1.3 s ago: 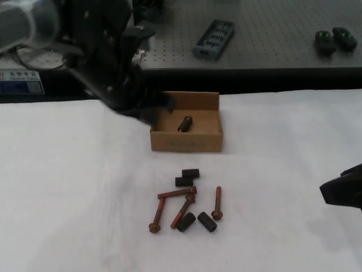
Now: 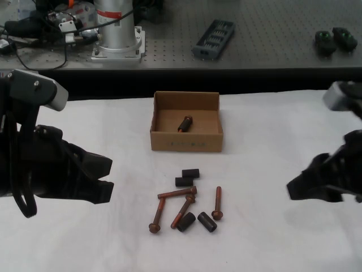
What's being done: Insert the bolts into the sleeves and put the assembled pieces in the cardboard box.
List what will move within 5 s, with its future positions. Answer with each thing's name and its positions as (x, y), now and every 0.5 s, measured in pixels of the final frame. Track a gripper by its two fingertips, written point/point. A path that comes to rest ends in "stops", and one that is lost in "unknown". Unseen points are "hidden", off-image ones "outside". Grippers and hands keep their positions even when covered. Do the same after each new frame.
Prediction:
left gripper: (102, 184)/(111, 164) (102, 183)/(112, 160) (103, 182)/(113, 155) (103, 181)/(114, 150) stops
right gripper: (290, 196)/(288, 186) (276, 196)/(270, 184) (261, 197)/(252, 182) (247, 198)/(234, 180) (234, 204)/(219, 189) (226, 207)/(210, 194) (224, 210)/(211, 201) (220, 207)/(213, 204) (217, 206)/(210, 202) (216, 205)/(210, 201) (223, 187)/(216, 183)

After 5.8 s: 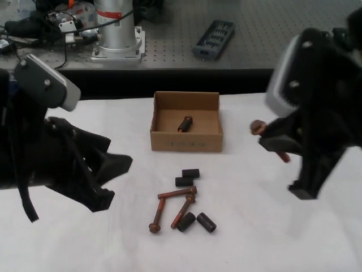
rusty bolt: (269, 140) (312, 163) (317, 172) (318, 175) (317, 176) (317, 176) (317, 176) (317, 176) (317, 176) (317, 176) (311, 168)
black sleeve: (206, 223) (206, 223) (206, 223) (207, 223) (207, 223) (207, 222) (208, 222) (209, 223) (211, 224) (213, 225) (214, 226)
left gripper: (131, 163)/(110, 143) (169, 214)/(152, 198) (192, 209)/(181, 192) (200, 212)/(190, 195) (199, 221)/(184, 206) (198, 225)/(181, 212) (198, 221)/(183, 210) (199, 219)/(186, 208) (197, 223)/(185, 214) (194, 221)/(183, 213) (199, 205)/(189, 196)
right gripper: (261, 143)/(265, 136) (303, 167)/(307, 158) (307, 175)/(311, 166) (309, 179)/(312, 170) (308, 180)/(312, 170) (308, 180)/(312, 171) (308, 180)/(312, 171) (308, 180)/(312, 171) (308, 180)/(312, 171) (308, 180)/(312, 171) (302, 172)/(306, 162)

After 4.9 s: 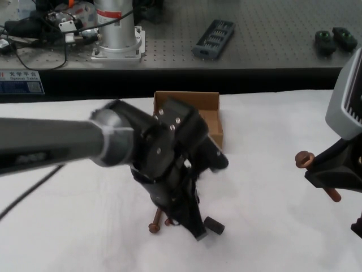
rusty bolt: (317, 176) (288, 136) (265, 97) (245, 82) (233, 63) (234, 59) (235, 54) (236, 56) (237, 62) (227, 71) (218, 79)
black sleeve: hidden (224, 169) (234, 134) (215, 134) (226, 121) (226, 113) (226, 105) (227, 98) (228, 93) (223, 84) (219, 74)
left gripper: (192, 212)/(182, 205) (227, 175)/(219, 163) (242, 140)/(234, 130) (226, 141)/(221, 131) (236, 128)/(231, 120) (237, 119)/(232, 111) (237, 111)/(232, 103) (238, 104)/(233, 97) (240, 98)/(234, 91) (236, 88)/(231, 82) (232, 77)/(227, 72)
right gripper: (308, 180)/(312, 171) (279, 139)/(282, 130) (257, 98)/(260, 90) (236, 78)/(240, 73) (226, 58)/(229, 53) (228, 53)/(231, 48) (230, 48)/(233, 43) (231, 50)/(234, 45) (231, 57)/(235, 52) (236, 87)/(237, 79) (241, 116)/(240, 106)

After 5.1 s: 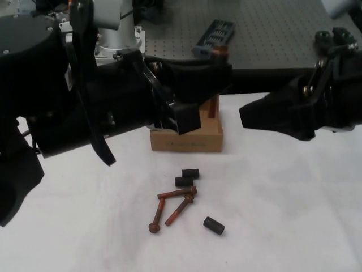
rusty bolt: (216, 81) (195, 82) (189, 80) hidden hidden hidden hidden hidden hidden hidden hidden
black sleeve: (218, 73) (198, 75) (191, 74) hidden hidden hidden hidden hidden hidden hidden hidden
left gripper: (231, 75)/(226, 70) (206, 79)/(199, 73) (197, 78)/(188, 71) (186, 119)/(177, 113) (184, 128)/(170, 120) (165, 137)/(151, 126) (141, 147)/(130, 134) (118, 153)/(114, 141) (106, 151)/(110, 142) (105, 151)/(111, 139) (103, 151)/(112, 133)
right gripper: (242, 122)/(240, 111) (295, 172)/(291, 163) (327, 190)/(322, 181) (331, 189)/(327, 180) (334, 186)/(329, 177) (334, 185)/(330, 176) (334, 185)/(330, 176) (334, 184)/(329, 175) (303, 192)/(303, 181) (248, 212)/(254, 197) (222, 228)/(230, 211)

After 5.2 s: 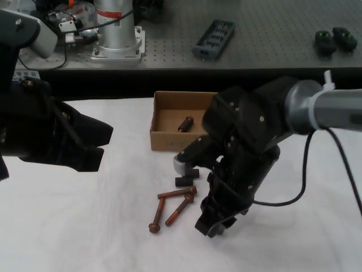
black sleeve: (214, 226) (214, 226) (214, 225) (220, 216) (225, 207) (241, 200) (278, 208) (316, 191) (334, 178) stops
left gripper: (102, 152)/(112, 131) (102, 152)/(112, 131) (102, 170)/(113, 149) (103, 170)/(113, 148) (103, 169)/(114, 147) (103, 174)/(115, 147) (136, 190)/(140, 170) (191, 209)/(178, 193) (191, 208)/(178, 196) (188, 210)/(176, 200) (184, 212)/(177, 206)
right gripper: (212, 235)/(220, 216) (212, 233)/(219, 219) (211, 230)/(218, 220) (216, 220)/(223, 211) (221, 211)/(228, 202) (236, 206)/(242, 196) (272, 216)/(276, 205) (309, 201)/(311, 191) (326, 189)/(327, 178) stops

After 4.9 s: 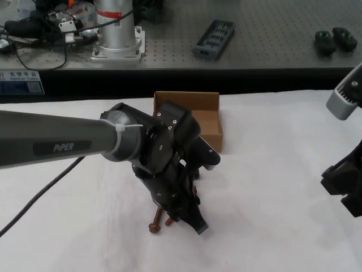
rusty bolt: (180, 209) (178, 207) (181, 156) (186, 93) (190, 53) (193, 47) (197, 41) (207, 39) (210, 37) (208, 36) (208, 42)
black sleeve: (333, 178) (333, 178) (306, 161) (272, 139) (245, 121) (226, 107) (207, 92) (205, 95) (204, 98) (209, 96) (212, 95)
left gripper: (184, 213)/(177, 207) (182, 210)/(176, 204) (186, 156)/(181, 151) (192, 90)/(187, 85) (198, 48)/(193, 43) (202, 41)/(197, 37) (206, 34)/(201, 31) (217, 33)/(211, 30) (220, 31)/(214, 28) (219, 30)/(213, 27) (219, 36)/(213, 33)
right gripper: (326, 188)/(327, 177) (326, 188)/(327, 177) (298, 169)/(299, 158) (264, 145)/(265, 135) (236, 125)/(237, 115) (217, 110)/(218, 102) (198, 96)/(199, 88) (197, 98)/(198, 90) (196, 101)/(197, 93) (201, 99)/(202, 91) (204, 97)/(205, 90)

